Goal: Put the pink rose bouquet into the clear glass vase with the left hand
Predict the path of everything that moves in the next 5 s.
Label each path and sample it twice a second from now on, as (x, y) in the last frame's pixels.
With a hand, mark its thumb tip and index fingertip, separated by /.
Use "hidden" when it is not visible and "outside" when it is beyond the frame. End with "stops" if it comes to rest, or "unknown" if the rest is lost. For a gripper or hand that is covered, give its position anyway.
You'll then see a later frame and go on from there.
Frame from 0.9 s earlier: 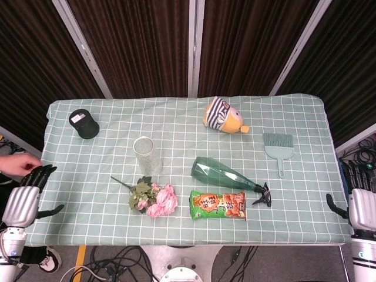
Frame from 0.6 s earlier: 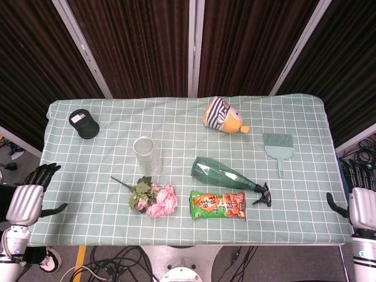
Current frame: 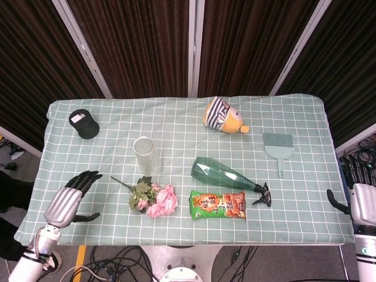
pink rose bouquet: (151, 198) (151, 198) (151, 198) (151, 198) (150, 198) (142, 199) (118, 184) (82, 144) (80, 105) (72, 90) (80, 90)
left robot hand: (99, 214)/(102, 175) (137, 221)/(150, 183) (151, 217)/(164, 181) (157, 219)/(172, 184) (161, 218)/(174, 190) (156, 213)/(164, 190) (133, 194)/(140, 171) (101, 151)/(101, 127) (96, 105)/(85, 79) (75, 81)/(54, 59) (74, 74)/(54, 56)
right robot hand: (328, 190)/(343, 157) (321, 190)/(333, 157) (319, 189)/(331, 156) (317, 190)/(328, 157) (320, 190)/(332, 157) (321, 191)/(333, 158) (324, 191)/(337, 159) (323, 192)/(335, 159) stops

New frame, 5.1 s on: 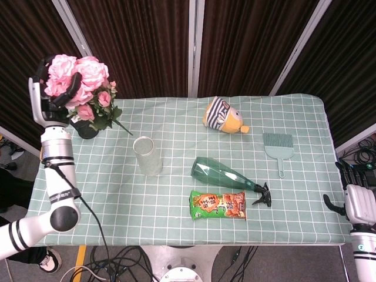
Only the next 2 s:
pink rose bouquet: (84, 92) (111, 106) (130, 119) (142, 126) (142, 126)
left robot hand: (78, 74)/(59, 57) (110, 91)/(96, 75) (123, 107)/(115, 89) (106, 121)/(96, 104) (79, 130)/(63, 112)
right robot hand: (325, 195)/(336, 162) (328, 196)/(342, 164) (329, 196)/(343, 164) (331, 194)/(345, 162) (333, 192)/(347, 161)

